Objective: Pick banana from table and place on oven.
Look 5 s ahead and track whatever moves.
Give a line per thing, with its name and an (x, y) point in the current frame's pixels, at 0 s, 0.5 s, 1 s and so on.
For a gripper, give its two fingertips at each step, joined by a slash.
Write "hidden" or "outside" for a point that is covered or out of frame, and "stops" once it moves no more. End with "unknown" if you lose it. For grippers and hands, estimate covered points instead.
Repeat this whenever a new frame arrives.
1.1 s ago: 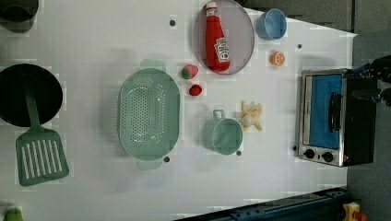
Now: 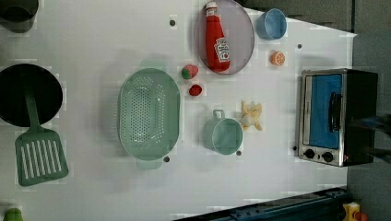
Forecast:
peeled banana toy: (251, 116) (251, 116) (251, 117) (251, 123) (270, 115) (290, 106) (333, 109) (379, 117) (378, 120) (381, 116) (376, 112)
robot gripper: (348, 123)/(360, 149) (276, 120)/(292, 140) (255, 110)/(269, 128) (239, 119)/(251, 132) (256, 114)/(265, 124) (275, 109)/(280, 115) (320, 111)/(324, 115) (368, 115)/(372, 120) (363, 121)/(368, 126) (369, 114)/(375, 120) (367, 108)/(373, 116)

